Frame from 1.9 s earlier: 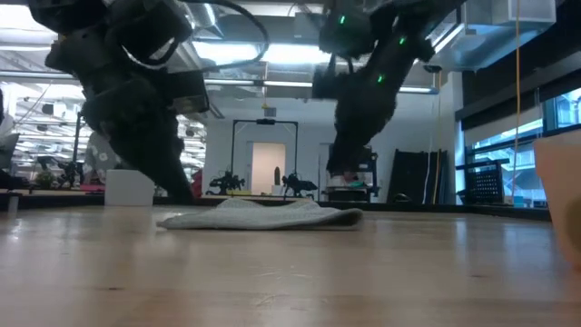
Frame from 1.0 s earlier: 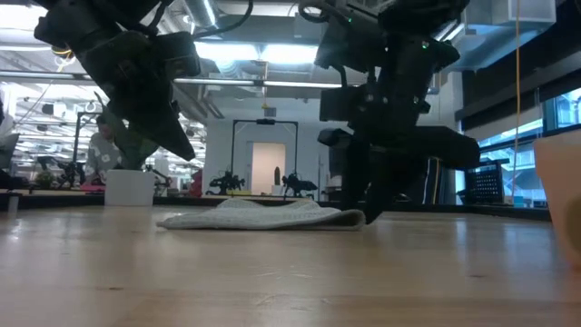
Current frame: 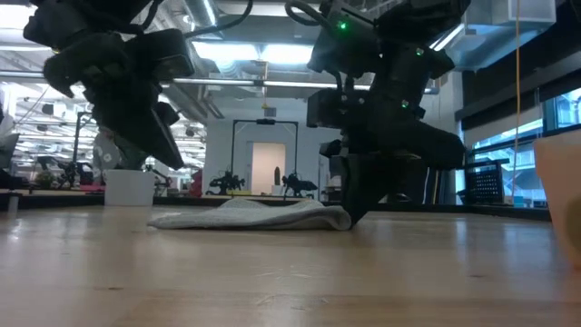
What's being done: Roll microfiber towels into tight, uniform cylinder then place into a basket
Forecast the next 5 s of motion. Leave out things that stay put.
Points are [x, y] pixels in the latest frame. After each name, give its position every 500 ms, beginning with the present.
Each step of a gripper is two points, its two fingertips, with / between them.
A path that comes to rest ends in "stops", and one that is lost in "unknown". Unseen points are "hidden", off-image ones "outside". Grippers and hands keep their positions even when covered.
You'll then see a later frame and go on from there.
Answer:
light grey microfiber towel: [254, 216] [251, 216] [251, 216] [250, 216] [248, 216] [248, 214] [253, 208] [258, 202] [264, 200] [270, 204] [273, 207]
robot's left gripper: [182, 167]/[178, 165] [174, 167]/[168, 163] [171, 173]/[165, 170] [168, 177]/[162, 174] [187, 187]/[179, 186] [178, 224]/[170, 227] [167, 238]/[166, 238] [168, 201]/[168, 201] [191, 188]/[191, 188] [208, 189]/[208, 189] [209, 202]/[210, 202]
robot's right gripper: [346, 234]/[345, 233] [343, 232]/[342, 231] [344, 232]/[343, 232] [343, 232]/[342, 231] [339, 230]/[338, 230] [338, 230]/[337, 230] [339, 229]/[339, 229] [347, 203]/[346, 204] [337, 189]/[338, 190] [341, 194]/[342, 194] [338, 197]/[340, 198]

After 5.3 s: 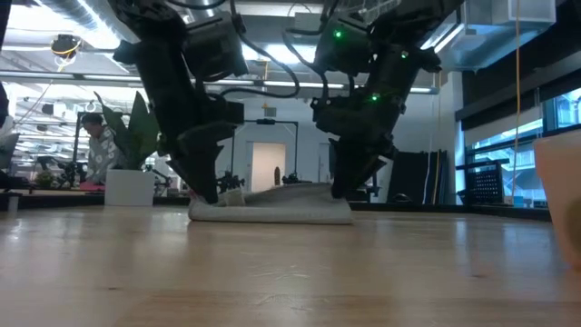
light grey microfiber towel: [271, 207] [269, 211] [269, 211] [271, 211] [271, 211] [271, 211] [271, 211] [271, 211] [271, 210] [273, 204] [285, 196]
robot's left gripper: [211, 201]/[215, 202] [211, 175]/[216, 175] [204, 151]/[206, 150] [203, 148]/[203, 146] [222, 138]/[220, 137] [229, 160]/[227, 160] [220, 203]/[217, 208] [218, 212]/[216, 218] [202, 228]/[202, 229] [201, 196]/[201, 196] [230, 177]/[230, 177]
robot's right gripper: [335, 197]/[342, 197] [324, 155]/[331, 158] [329, 194]/[324, 190] [336, 224]/[333, 218] [333, 220]/[333, 219] [330, 219]/[330, 219] [330, 219]/[329, 218] [329, 219]/[329, 218] [336, 221]/[336, 221] [343, 194]/[343, 195] [341, 186]/[341, 187]

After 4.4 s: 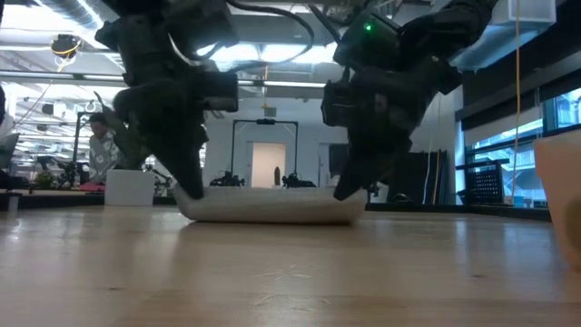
light grey microfiber towel: [271, 205] [283, 197] [292, 191] [296, 192] [296, 198] [295, 201] [295, 202] [296, 202] [291, 204] [281, 205] [269, 209]
robot's left gripper: [195, 201]/[195, 201] [220, 186]/[220, 186] [244, 165]/[244, 165] [245, 179]/[245, 179] [248, 184]/[248, 184] [249, 191]/[249, 191] [244, 188]/[249, 191] [238, 161]/[243, 162] [227, 113]/[232, 112] stops
robot's right gripper: [343, 200]/[343, 201] [340, 185]/[340, 185] [345, 183]/[346, 183] [340, 179]/[341, 179] [335, 190]/[336, 190] [329, 188]/[332, 189] [325, 183]/[337, 185] [309, 158]/[320, 163] [303, 204]/[314, 207] [297, 213]/[307, 219] [293, 214]/[302, 222]

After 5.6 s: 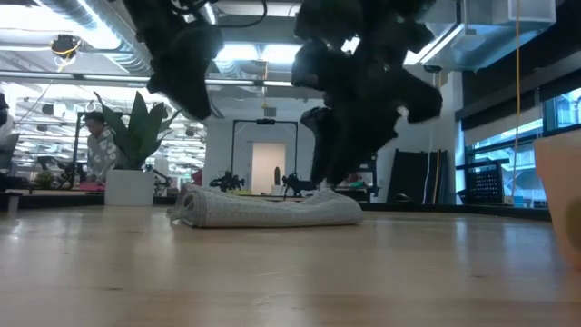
light grey microfiber towel: [267, 210] [267, 210] [267, 210] [259, 207] [258, 207] [256, 208] [255, 208] [255, 205] [259, 191] [255, 190] [254, 192]
robot's left gripper: [206, 118]/[210, 115] [199, 108]/[203, 104] [191, 101]/[195, 96] [180, 125]/[181, 121] [202, 158]/[200, 155] [197, 203]/[195, 206] [189, 227]/[187, 232] [166, 217]/[166, 217] [180, 166]/[180, 166] stops
robot's right gripper: [330, 181]/[314, 181] [337, 221]/[321, 211] [330, 223]/[324, 218] [306, 204]/[306, 204] [300, 198]/[300, 198] [299, 198]/[299, 198] [298, 197]/[298, 197] [308, 197]/[307, 197] [306, 170]/[306, 171] [305, 162]/[305, 163] [304, 169]/[304, 169]

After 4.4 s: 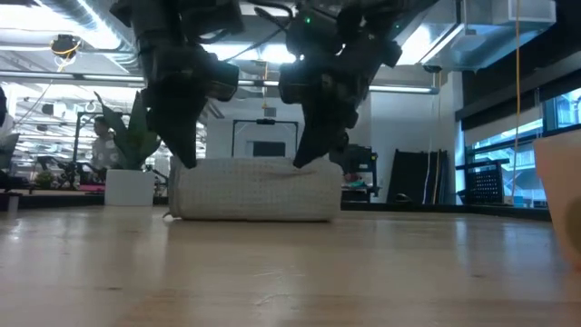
light grey microfiber towel: [255, 190] [254, 191] [253, 193] [252, 194] [249, 199] [245, 203] [242, 204] [240, 204] stops
robot's left gripper: [185, 170]/[185, 170] [178, 162]/[178, 162] [173, 154]/[173, 154] [174, 174]/[174, 174] [179, 189]/[179, 189] [176, 198]/[176, 198] stops
robot's right gripper: [302, 168]/[302, 169] [304, 163]/[304, 164] [306, 160]/[307, 161] [303, 171]/[303, 171] [297, 192]/[297, 193] [288, 182]/[289, 185] [283, 171]/[288, 181] [297, 147]/[291, 152] [291, 166]/[281, 168] [293, 205]/[279, 198] [292, 226]/[284, 215]

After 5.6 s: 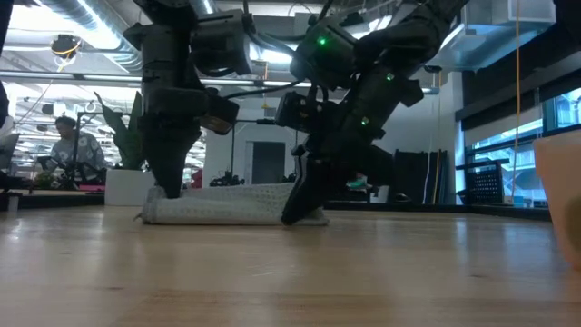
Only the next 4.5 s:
light grey microfiber towel: [235, 205] [234, 205] [234, 204] [235, 204] [235, 205] [241, 206] [255, 208] [258, 201] [247, 198] [236, 198]
robot's left gripper: [173, 201]/[176, 199] [164, 180]/[166, 178] [183, 121]/[185, 116] [170, 104]/[171, 97] [162, 99]/[163, 92] [160, 97]/[160, 89] [160, 97]/[160, 90] [171, 120]/[171, 117] [167, 126]/[165, 123] [155, 129]/[149, 124]
robot's right gripper: [289, 228]/[289, 227] [293, 230]/[293, 230] [294, 231]/[294, 231] [295, 231]/[295, 231] [298, 230]/[298, 230] [309, 228]/[309, 228] [329, 203]/[329, 203] [330, 176]/[330, 176] [276, 133]/[276, 133] [282, 160]/[282, 160]

